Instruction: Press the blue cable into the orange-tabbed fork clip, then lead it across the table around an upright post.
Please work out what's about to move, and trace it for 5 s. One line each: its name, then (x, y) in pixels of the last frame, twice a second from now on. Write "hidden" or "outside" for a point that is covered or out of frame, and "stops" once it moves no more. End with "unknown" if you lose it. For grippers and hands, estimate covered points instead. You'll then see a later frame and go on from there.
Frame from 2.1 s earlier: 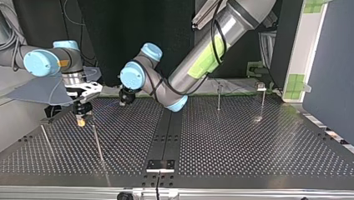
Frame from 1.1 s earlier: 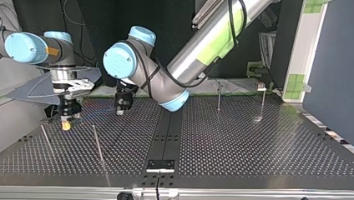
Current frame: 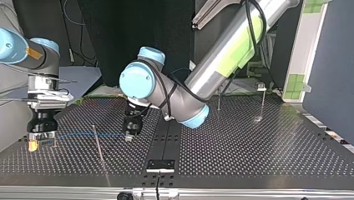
robot's left gripper: (128, 140) (126, 140) (128, 143) (132, 136) (135, 133) (137, 133) (136, 133) (136, 132) (136, 132) (135, 131) (135, 123)
robot's right gripper: (41, 145) (48, 144) (58, 137) (77, 123) (88, 112) (96, 102) (101, 93) (101, 89) (100, 87) stops

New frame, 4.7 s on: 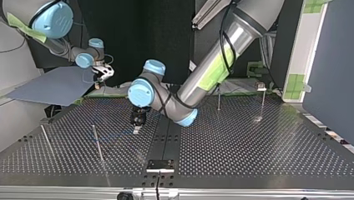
robot's left gripper: (135, 128) (136, 119) (142, 114) (126, 112) (93, 100) (98, 104) (110, 109) (122, 110) (122, 110) (120, 103) (102, 87)

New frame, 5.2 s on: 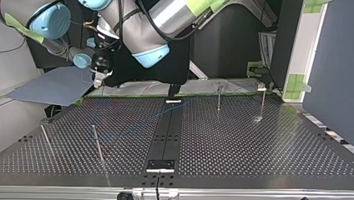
robot's left gripper: (98, 79) (106, 72) (116, 66) (125, 59) (135, 52) (145, 45) (155, 37) (164, 30) stops

